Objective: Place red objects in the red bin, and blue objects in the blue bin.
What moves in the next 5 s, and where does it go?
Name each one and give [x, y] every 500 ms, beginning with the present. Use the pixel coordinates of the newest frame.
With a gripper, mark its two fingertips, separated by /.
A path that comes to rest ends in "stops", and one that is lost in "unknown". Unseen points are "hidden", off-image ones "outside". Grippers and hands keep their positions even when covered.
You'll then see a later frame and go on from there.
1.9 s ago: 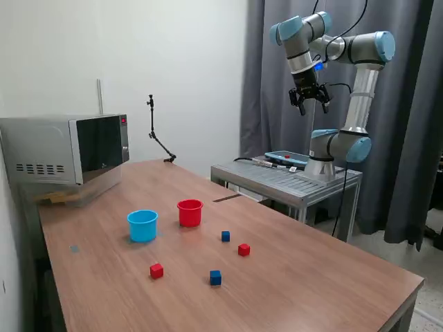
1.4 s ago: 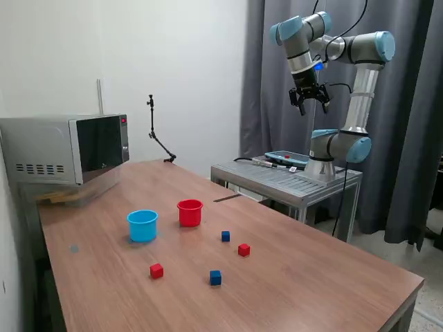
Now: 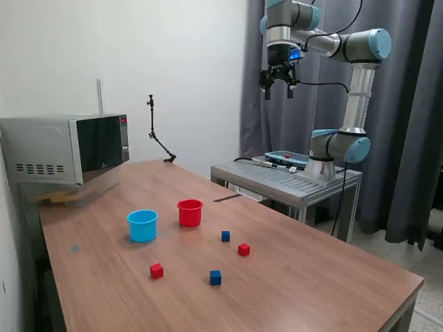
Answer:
gripper: [270, 100]/[291, 98] [228, 65]/[251, 65] [206, 72]/[226, 69] [217, 115]/[230, 113] [237, 161]/[252, 164] [234, 187]/[248, 192] [227, 210]/[240, 218] [227, 214]/[234, 223] [236, 221]/[243, 232] [236, 223]/[244, 234] [229, 221]/[236, 232]

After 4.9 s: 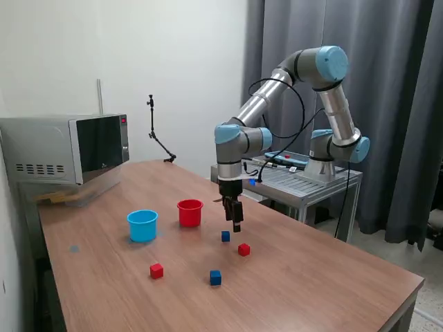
blue cube: [226, 236] [226, 236] [226, 236] [226, 236] [225, 236] [219, 226] [208, 203] [191, 183] [159, 183] [145, 194] [146, 205]
gripper: [230, 221]/[237, 232] [225, 225]/[232, 236] [222, 226]/[229, 237] [221, 229]/[229, 241] [223, 238]/[223, 238] [219, 234]/[219, 234] [206, 206]/[206, 206] [190, 183]/[190, 183] [153, 185]/[153, 185] [142, 197]/[142, 197] [144, 209]/[144, 209]

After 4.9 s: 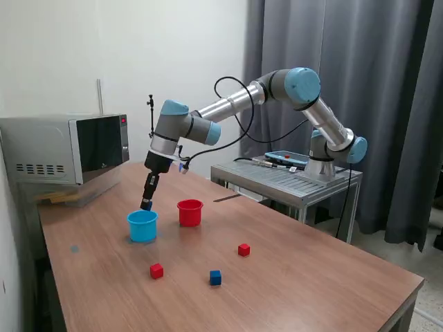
gripper: [144, 207]/[144, 207] [139, 208]/[139, 208] [139, 209]/[139, 209] [144, 202]/[141, 211] [170, 211]/[178, 218] [199, 208]/[215, 215] [218, 190]/[237, 195] [230, 197]/[250, 201] [230, 221]/[249, 228] [228, 239]/[250, 246] [230, 253]/[252, 263]

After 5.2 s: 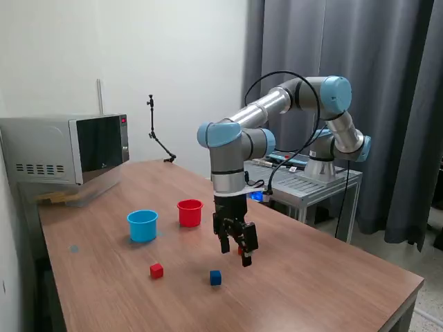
blue cube: [215, 277] [215, 277] [215, 277] [215, 277] [215, 277] [216, 278] [202, 263] [186, 243] [169, 224] [157, 216] [146, 210]
gripper: [227, 253]/[246, 265] [220, 249]/[236, 265] [216, 257]/[230, 275] [211, 263]/[225, 281] [211, 266]/[225, 284] [218, 280]/[218, 280] [217, 277]/[217, 277] [202, 246]/[202, 246] [172, 225]/[172, 225] [154, 212]/[154, 212] [147, 211]/[147, 211]

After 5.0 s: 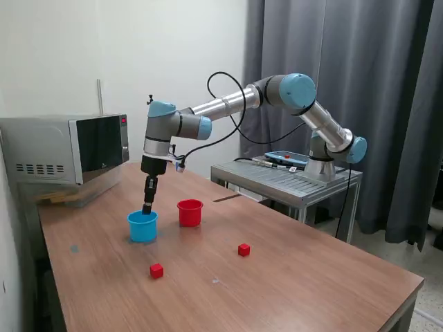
gripper: [147, 211]/[147, 211] [148, 205]/[147, 212] [152, 202]/[151, 212] [183, 208]/[189, 218] [217, 190]/[230, 197] [240, 185]/[261, 190] [246, 194]/[268, 200] [244, 211]/[265, 219] [242, 226]/[263, 235] [241, 235]/[262, 244] [240, 243]/[261, 252]

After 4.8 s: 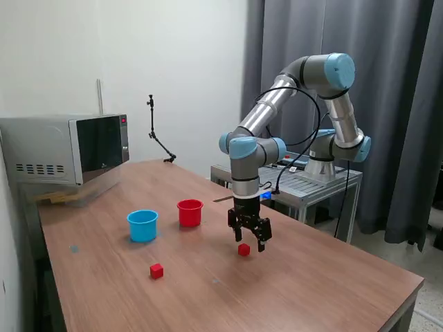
red cube: [244, 250] [244, 250] [247, 251] [239, 230] [230, 209] [220, 193] [209, 185] [200, 183] [196, 191] [192, 198] hidden
gripper: [240, 241]/[261, 250] [240, 244]/[260, 254] [249, 253]/[249, 253] [244, 245]/[244, 245] [239, 218]/[239, 218] [220, 193]/[220, 193] [210, 189]/[210, 189] [202, 186]/[202, 186] [198, 195]/[198, 195] [194, 200]/[194, 200] [191, 193]/[195, 201]

